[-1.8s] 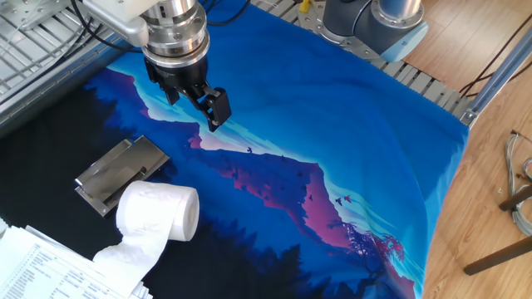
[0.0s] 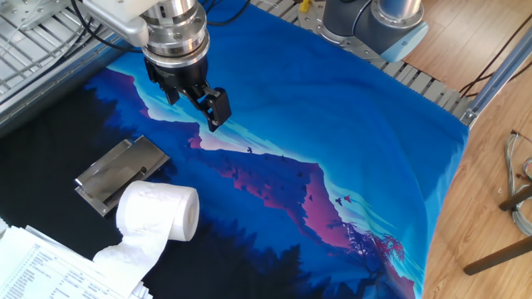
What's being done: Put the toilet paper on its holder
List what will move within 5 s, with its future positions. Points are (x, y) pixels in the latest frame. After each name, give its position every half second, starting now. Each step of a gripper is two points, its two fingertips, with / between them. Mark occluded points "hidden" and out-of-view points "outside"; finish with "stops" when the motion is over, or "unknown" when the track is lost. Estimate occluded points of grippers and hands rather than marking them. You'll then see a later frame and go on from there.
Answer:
gripper: (213, 124)/(176, 100) (213, 124)/(176, 100) (213, 124)/(176, 100) (213, 124)/(177, 101) (178, 126)/(177, 125) (184, 132)/(183, 131) (176, 126)/(172, 125) (182, 119)/(153, 127) (180, 116)/(149, 141) (175, 122)/(141, 153) (169, 140)/(139, 175)

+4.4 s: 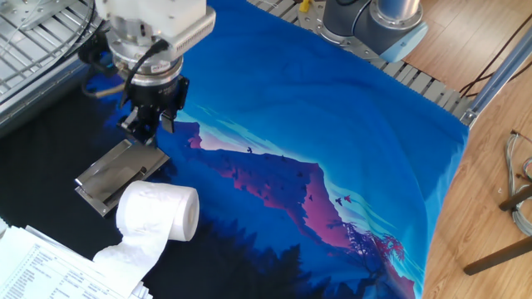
gripper: (177, 117)/(143, 147) (173, 134)/(140, 167) (165, 148)/(137, 183) (163, 159)/(133, 194) (162, 160)/(130, 194) (158, 163)/(122, 195) (165, 164)/(125, 194) (168, 160)/(128, 189) (170, 166)/(139, 201) (172, 176)/(147, 213) (172, 185)/(149, 221)

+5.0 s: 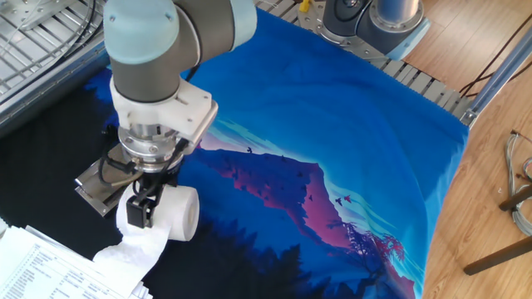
gripper: (172, 185)/(149, 222) (173, 192)/(151, 228) (176, 190)/(153, 226) (173, 182)/(150, 219) (168, 178)/(145, 216) (164, 179)/(138, 216) (173, 178)/(148, 215) (178, 180)/(156, 217) (176, 185)/(158, 222) (170, 184)/(150, 221) (165, 184)/(144, 221)

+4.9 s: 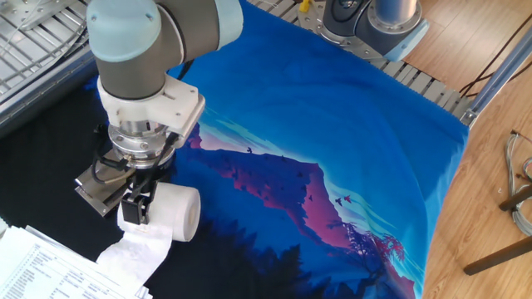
white toilet paper roll: (159, 212) (159, 213) (159, 214) (159, 213) (158, 213) (155, 217) (154, 221) (152, 227) (149, 207) (145, 187) (140, 174)
gripper: (166, 182)/(145, 219) (165, 187)/(143, 224) (166, 190)/(143, 226) (166, 187)/(143, 223) (166, 188)/(144, 224) (163, 191)/(141, 226) (162, 197)/(140, 232) (162, 207)/(144, 237) (161, 206)/(149, 223) (151, 179)/(137, 197) (148, 158)/(128, 180)

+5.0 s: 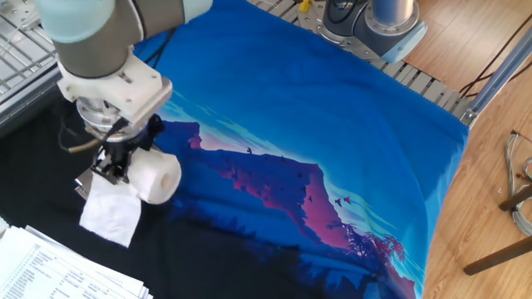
white toilet paper roll: (140, 174) (138, 166) (159, 160) (170, 154) (170, 152) (173, 148) (170, 146) (162, 144) (159, 139) (163, 142) (162, 143)
gripper: (148, 158)/(128, 180) (142, 150)/(125, 173) (164, 147)/(142, 166) (177, 141)/(150, 156) (183, 140)/(153, 150) (183, 139)/(161, 141) (188, 137)/(167, 135) (177, 140)/(151, 133) (177, 130)/(145, 117) (178, 128)/(141, 113) (183, 133)/(145, 122)

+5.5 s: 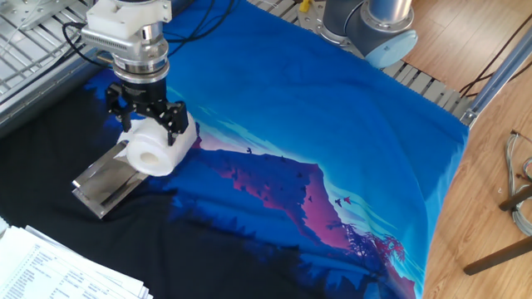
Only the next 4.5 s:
white toilet paper roll: (161, 144) (160, 147) (158, 148) (156, 148) (154, 147) (148, 137) (142, 125) (126, 121) (121, 121) (119, 122)
metal toilet paper holder: (118, 177) (114, 180) (112, 182) (109, 183) (106, 185) (102, 187) stops
gripper: (169, 143)/(129, 131) (171, 152)/(131, 142) (174, 155)/(135, 145) (157, 160)/(123, 150) (144, 161)/(127, 155) (144, 149)/(127, 143) (138, 140)/(122, 133) (123, 133)/(107, 126) (117, 134)/(101, 128) (118, 136)/(101, 130)

